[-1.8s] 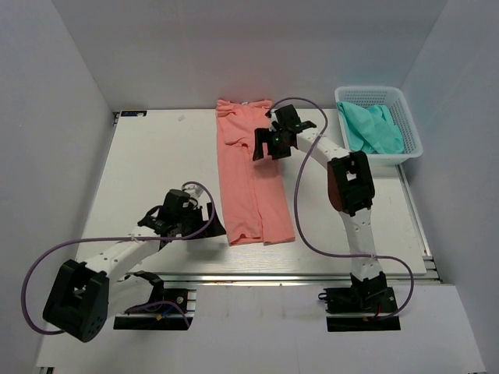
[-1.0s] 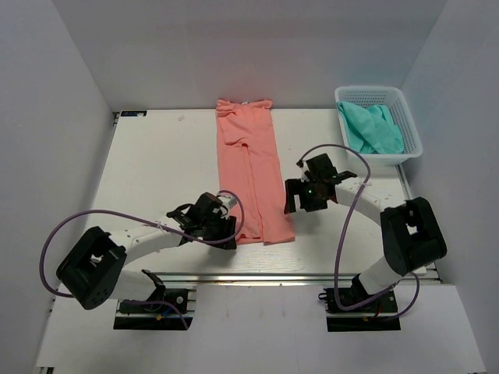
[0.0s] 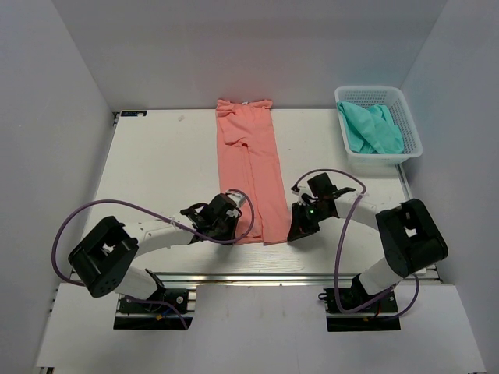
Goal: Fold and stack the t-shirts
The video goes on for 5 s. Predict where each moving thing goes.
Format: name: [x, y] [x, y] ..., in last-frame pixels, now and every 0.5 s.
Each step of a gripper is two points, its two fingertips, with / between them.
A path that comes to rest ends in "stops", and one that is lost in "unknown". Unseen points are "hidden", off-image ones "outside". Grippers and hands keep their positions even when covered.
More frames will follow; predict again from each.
salmon pink t-shirt: [251, 173] [251, 176] [250, 163] [249, 154] [248, 148] [248, 146] [248, 146] [248, 146] [248, 146] [249, 147] [248, 168]
robot's left gripper: [235, 241]/[235, 241] [232, 243]/[232, 243] [229, 204]/[229, 204] [220, 167]/[220, 167] [219, 145]/[219, 145] [219, 144]/[219, 144] [205, 139]/[226, 139] [204, 148]/[226, 148] [211, 176]/[230, 176] [224, 181]/[228, 181] [231, 199]/[231, 199]
robot's right gripper: [288, 239]/[288, 239] [285, 244]/[285, 244] [277, 196]/[277, 196] [275, 157]/[275, 157] [271, 134]/[271, 134] [270, 138]/[270, 138] [268, 132]/[274, 133] [269, 142]/[283, 143] [273, 175]/[287, 178] [276, 178]/[280, 179] [284, 193]/[284, 193]

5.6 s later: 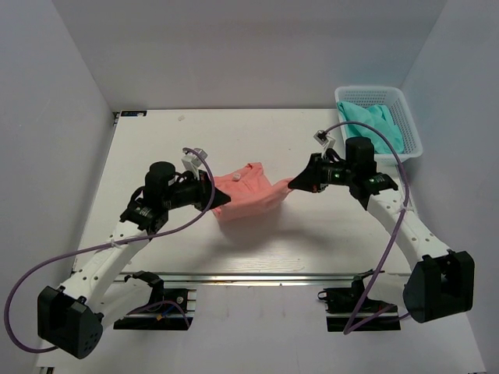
salmon pink t-shirt: [247, 193] [246, 193] [239, 186] [236, 182] [233, 178] [232, 178] [232, 178] [232, 178] [232, 176] [213, 165] [178, 148]
robot's left gripper: [230, 198]/[230, 198] [216, 189]/[216, 189] [205, 175]/[205, 175] [201, 166]/[201, 166] [184, 158]/[202, 147] [206, 155]/[223, 150] [209, 178]/[225, 172] [200, 160]/[219, 156] [199, 188]/[213, 185] [194, 167]/[194, 167] [145, 147]/[145, 147]
robot's right gripper: [289, 184]/[289, 184] [277, 167]/[277, 167] [266, 150]/[266, 150] [259, 148]/[259, 148] [252, 142]/[262, 145] [247, 146]/[258, 145] [247, 174]/[258, 176] [252, 169]/[264, 166] [265, 190]/[279, 187] [271, 188]/[288, 184] [273, 182]/[291, 179]

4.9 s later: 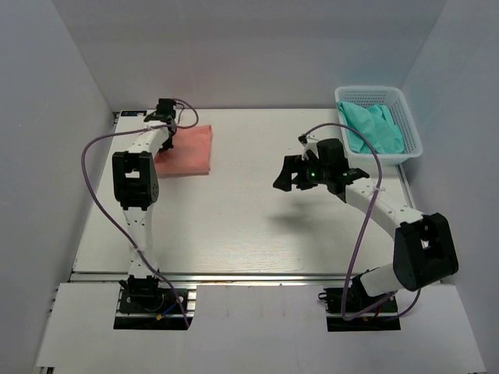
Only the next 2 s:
salmon pink t-shirt: [185, 151] [153, 138] [148, 138] [145, 138] [139, 138]
robot's left gripper: [155, 151]/[155, 151] [121, 137]/[121, 137] [106, 129]/[128, 133] [113, 118]/[138, 115] [200, 187]/[222, 188]
robot's right gripper: [274, 184]/[291, 181] [272, 176]/[290, 175] [269, 176]/[286, 176] [272, 178]/[289, 176] [287, 193]/[305, 190]

